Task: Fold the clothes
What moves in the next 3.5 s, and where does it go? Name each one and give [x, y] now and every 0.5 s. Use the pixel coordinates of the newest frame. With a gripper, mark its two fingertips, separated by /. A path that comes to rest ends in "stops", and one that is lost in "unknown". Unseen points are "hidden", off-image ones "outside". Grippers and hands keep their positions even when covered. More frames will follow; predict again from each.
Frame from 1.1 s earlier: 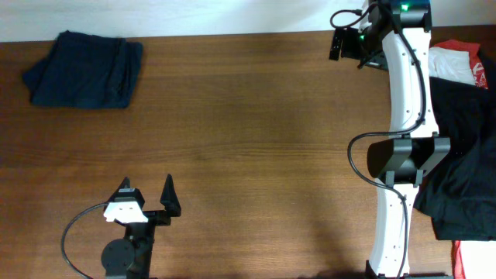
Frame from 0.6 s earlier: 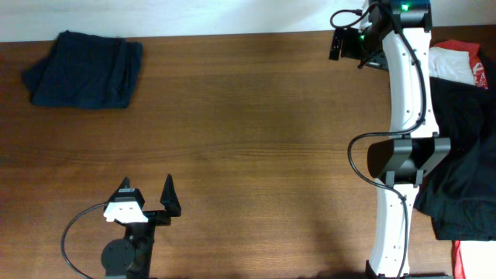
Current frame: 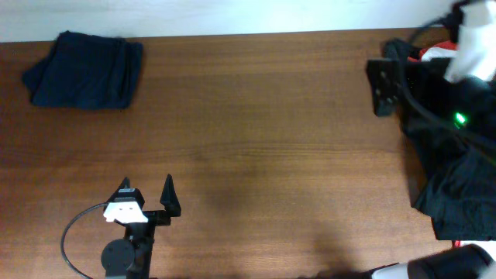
robot's right gripper: [371, 68]/[431, 65] [405, 134]/[456, 142] [368, 163]/[408, 158] [367, 159]/[405, 156] [350, 163]/[391, 155] [338, 173]/[376, 166] stops

